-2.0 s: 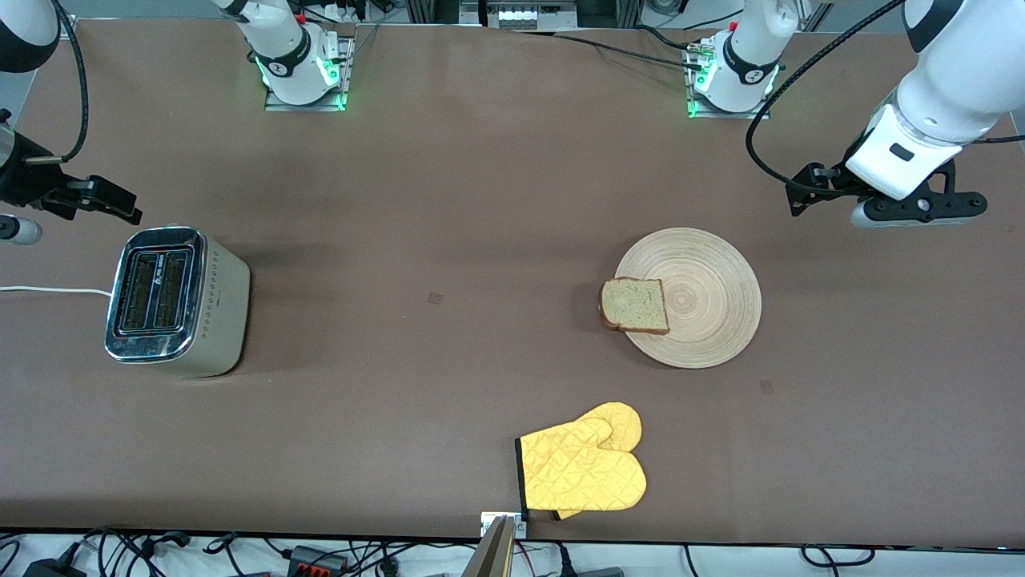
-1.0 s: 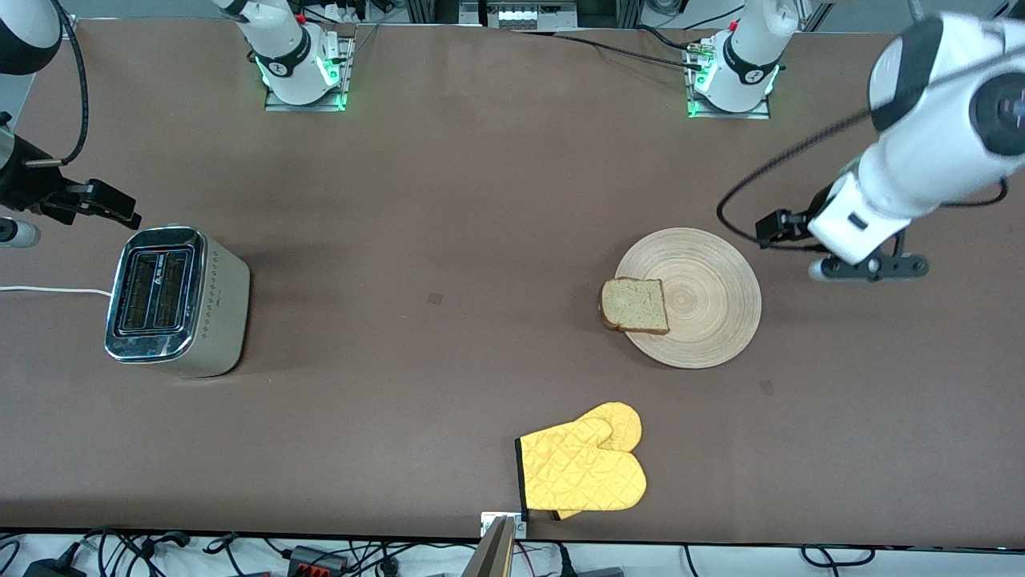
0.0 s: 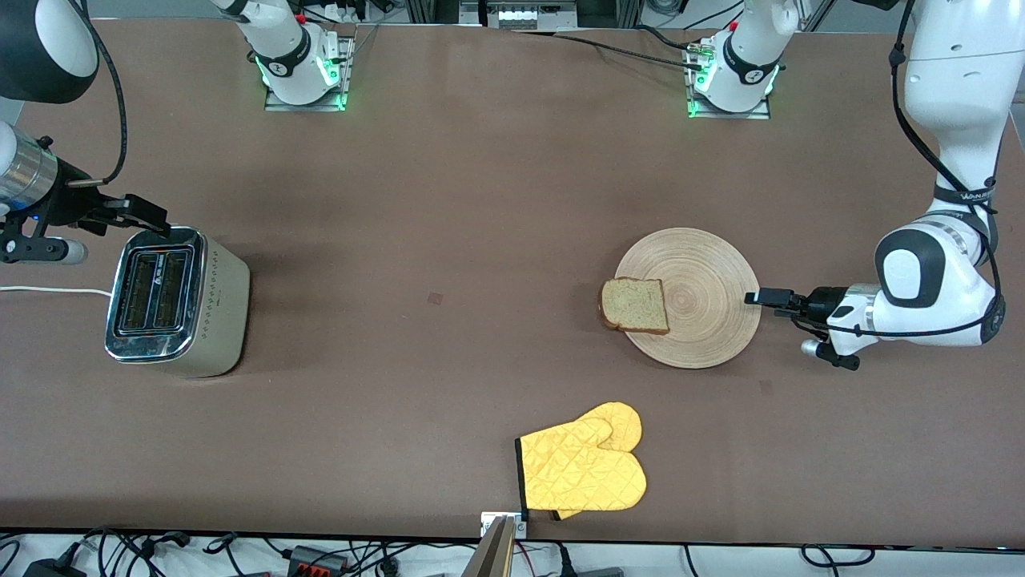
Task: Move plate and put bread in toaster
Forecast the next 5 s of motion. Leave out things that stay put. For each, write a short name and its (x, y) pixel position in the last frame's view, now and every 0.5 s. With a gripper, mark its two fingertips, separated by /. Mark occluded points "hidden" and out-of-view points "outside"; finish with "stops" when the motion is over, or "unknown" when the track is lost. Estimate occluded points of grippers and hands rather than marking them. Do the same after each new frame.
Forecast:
round wooden plate: (687, 298) (687, 298) (682, 297) (638, 300) (585, 305) (486, 298) (462, 294) (464, 295) stops
slice of bread: (634, 305) (634, 305) (629, 305) (585, 311) (531, 317) (433, 311) (410, 305) (415, 301) (423, 297) stops
robot's left gripper: (745, 299)/(773, 310) (737, 295)/(757, 304) (731, 292)/(741, 296) (704, 291)/(706, 292) (642, 295)/(643, 296) (544, 290)/(546, 291) (516, 285)/(517, 286) (523, 292)/(529, 295) (622, 304)/(631, 307) (704, 303)/(717, 307) (810, 265)/(856, 277)
robot's right gripper: (106, 230)/(165, 233) (166, 247)/(223, 243) (191, 260)/(248, 254) (203, 273)/(260, 265) (216, 274)/(272, 267) (242, 275)/(293, 269) (268, 281)/(315, 277) (303, 293)/(344, 293) (339, 306)/(377, 306) (361, 303)/(397, 304) (373, 301)/(401, 302)

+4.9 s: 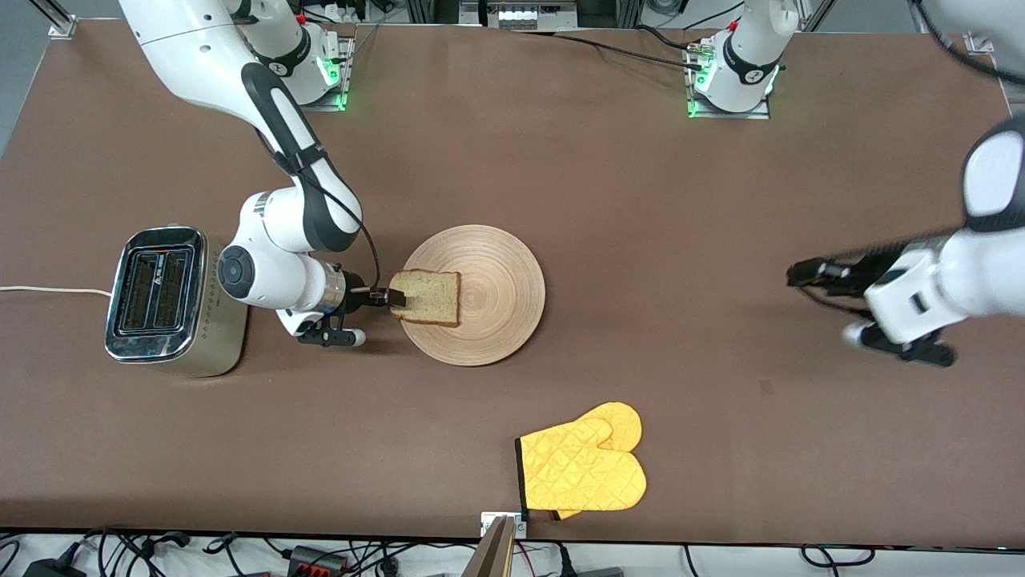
slice of bread: (424, 297) (423, 296) (393, 291) (363, 286) (313, 282) (241, 277) (169, 272) (143, 274) stops
robot's left gripper: (792, 279)/(826, 288) (816, 260)/(873, 267) (808, 234)/(864, 235) (808, 236)/(863, 237) (811, 241)/(869, 237) (810, 240)/(868, 236) (810, 235)/(869, 230) (816, 231)/(876, 226) (814, 216)/(873, 213) (829, 217)/(891, 213) (834, 217)/(896, 212)
robot's right gripper: (372, 301)/(401, 302) (383, 301)/(397, 302) (390, 300)/(392, 301) (362, 290)/(364, 290) (255, 283)/(258, 283) (165, 269)/(169, 269) (94, 260)/(98, 261) (99, 274)/(103, 274) (92, 273)/(96, 274) (94, 269)/(99, 269) (101, 274)/(105, 274)

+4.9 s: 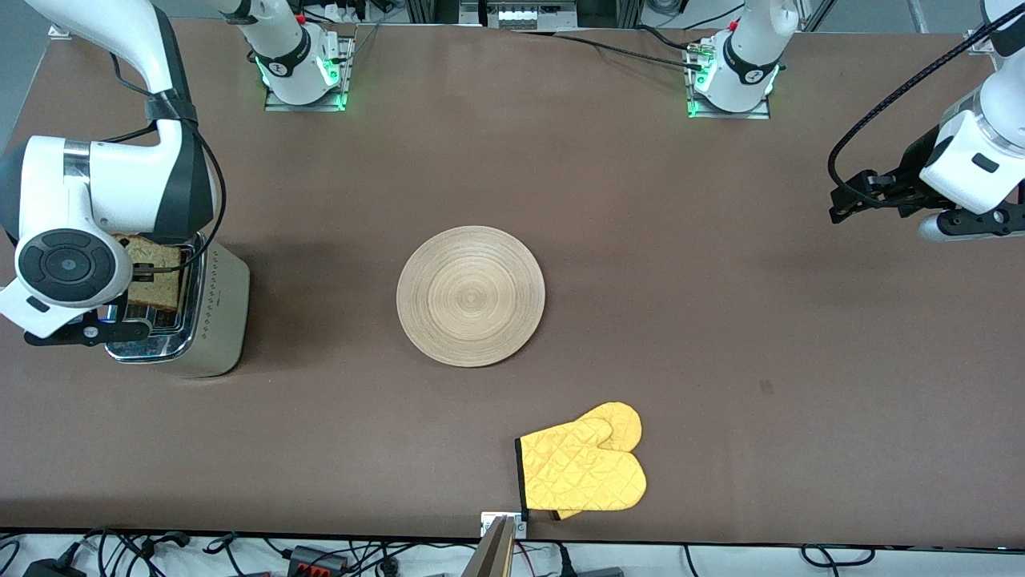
robot's left gripper: (834, 217)/(896, 212) (831, 216)/(893, 212) (834, 214)/(897, 214) (834, 214)/(897, 214) (834, 214)/(897, 214) (833, 214)/(896, 214) (835, 214)/(898, 214) (837, 214)/(900, 214) (842, 216)/(904, 214) (863, 229)/(917, 226) (848, 226)/(906, 226)
robot's right gripper: (100, 273)/(104, 273) (104, 285)/(108, 285) (93, 287)/(98, 287) (109, 286)/(113, 286) (135, 291)/(139, 291) (121, 295)/(165, 295) (127, 287)/(190, 289) (106, 286)/(166, 291) (63, 280)/(122, 286) (51, 269)/(112, 274) (75, 226)/(133, 229)

